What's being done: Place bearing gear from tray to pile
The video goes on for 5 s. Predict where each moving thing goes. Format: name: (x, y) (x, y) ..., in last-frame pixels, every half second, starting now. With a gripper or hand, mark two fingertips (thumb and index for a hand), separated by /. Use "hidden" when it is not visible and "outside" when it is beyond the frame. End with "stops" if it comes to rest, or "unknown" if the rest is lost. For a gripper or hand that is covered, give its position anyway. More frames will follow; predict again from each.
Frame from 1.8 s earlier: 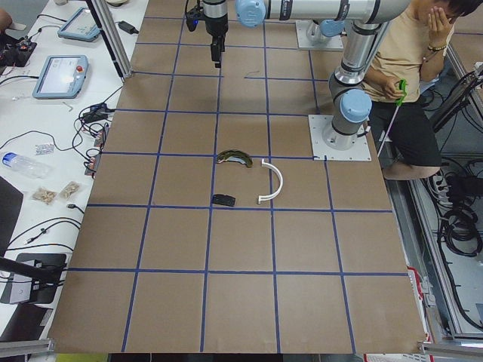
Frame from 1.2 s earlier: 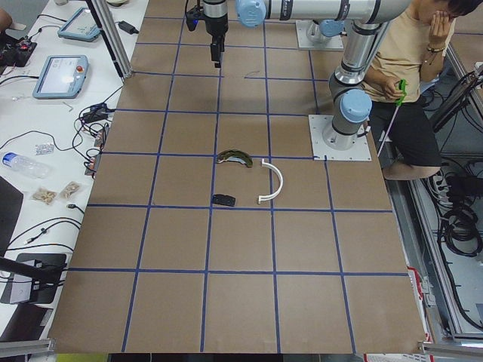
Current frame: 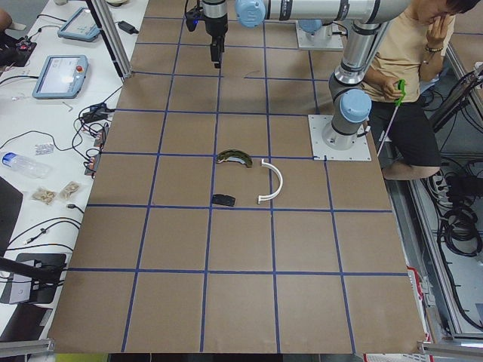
hand on the right: (432, 21)/(439, 16) (430, 24)/(438, 19) (429, 27)/(437, 22) (426, 25)/(432, 18) (426, 26)/(432, 20) (425, 28)/(432, 21) (427, 25)/(434, 19) (430, 23)/(435, 17) stops
robot's right gripper: outside outside outside outside outside outside outside outside (207, 20)/(208, 17) (220, 60)/(220, 58) (231, 85)/(232, 82)

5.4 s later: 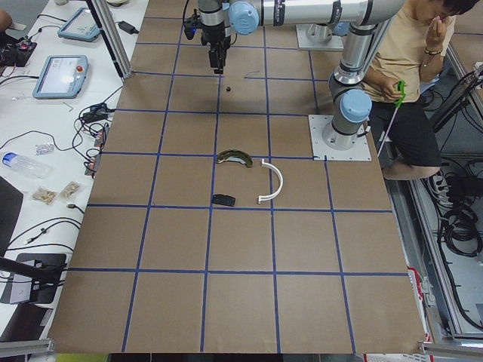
small black bearing gear: (228, 89) (228, 89) (228, 89) (228, 89) (228, 89) hidden hidden (224, 98) (219, 119) (214, 139) (219, 151)
robot's left gripper: (218, 74)/(221, 60) (223, 79)/(225, 65) (226, 82)/(228, 69) (226, 90)/(229, 77) (227, 94)/(229, 83) (229, 96)/(231, 87) (229, 94)/(230, 90) (225, 93)/(226, 90) (214, 110)/(215, 106) (217, 142)/(217, 137) (229, 166)/(230, 161)
robot's right gripper: (221, 72)/(223, 65) (210, 22)/(212, 12) outside outside outside outside outside outside stops

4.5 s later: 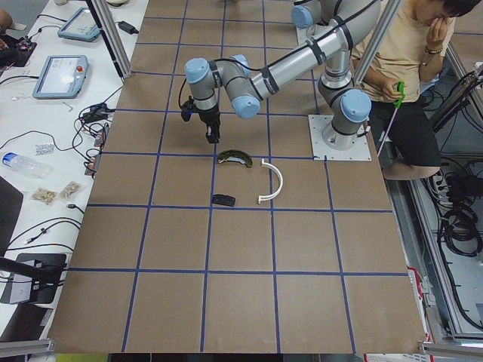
small black bearing gear: (214, 141) (220, 152) (226, 162) (232, 173) stops
hand on the right: (431, 25)/(437, 18) (429, 24)/(436, 17) (428, 23)/(434, 15) (426, 22)/(433, 14) (425, 22)/(432, 15) (424, 23)/(430, 16) stops
robot's left gripper: (218, 144)/(218, 140) (230, 167)/(231, 161) (236, 171)/(236, 166) (237, 173)/(238, 168) (238, 175)/(238, 169) (237, 177)/(238, 167) (230, 175)/(233, 158) (216, 154)/(220, 137) (209, 108)/(212, 93) (215, 87)/(219, 74) (224, 93)/(227, 81)
robot's right gripper: outside outside outside outside (212, 27)/(213, 24) (223, 67)/(224, 64) (233, 88)/(234, 85) (225, 75)/(227, 69) (218, 28)/(221, 18) outside outside

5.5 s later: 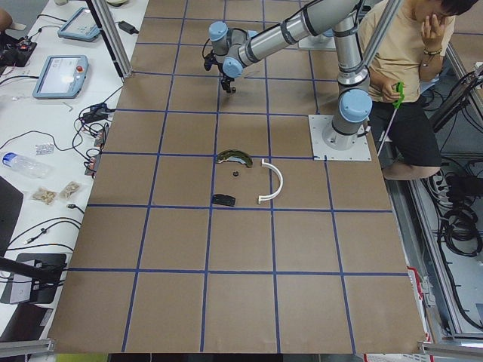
small black bearing gear: (233, 90) (233, 90) (233, 90) (233, 90) (225, 88) (218, 97) (213, 128) (210, 156) (216, 163) (222, 170) (227, 177)
robot's left gripper: (229, 93)/(233, 82) (231, 93)/(234, 83) (232, 93)/(235, 85) (233, 92)/(235, 88) (232, 91)/(233, 87) (214, 94)/(215, 90) (206, 126)/(207, 122) (220, 160)/(221, 155) (228, 171)/(229, 166) (232, 174)/(233, 169) (234, 177)/(235, 172)

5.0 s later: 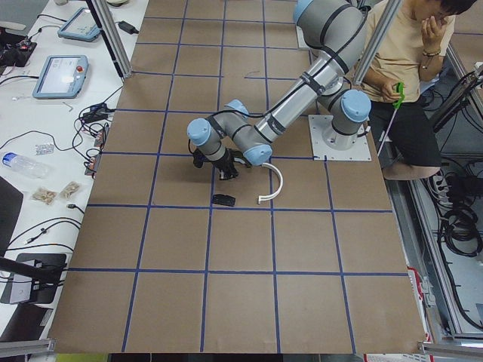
small black bearing gear: (227, 176) (228, 177) (228, 178) (232, 179) (236, 179) stops
hand on the left: (398, 83)/(400, 94) (398, 83)/(400, 94) (398, 83)/(400, 94) (398, 83)/(400, 94) (398, 83)/(400, 94) (398, 83)/(400, 94) (399, 83)/(401, 94) (400, 84)/(400, 95) (402, 84)/(401, 95) (407, 82)/(406, 94) (410, 81)/(410, 93)
hand on the right: (423, 23)/(430, 17) (423, 23)/(429, 16) (423, 22)/(428, 15) (423, 21)/(428, 14) (423, 21)/(429, 14) (424, 22)/(431, 14) (423, 30)/(428, 23) (413, 62)/(410, 64) (406, 86)/(398, 93) (408, 89)/(397, 97) (408, 91)/(397, 100)
robot's left gripper: (234, 177)/(235, 172) (233, 178)/(234, 173) (234, 179)/(235, 174) (235, 181)/(236, 176) (238, 181)/(239, 174) (235, 183)/(237, 170) (221, 165)/(223, 146) (203, 103)/(206, 87) (206, 70)/(209, 55) (218, 65)/(220, 49) (230, 69)/(232, 53)

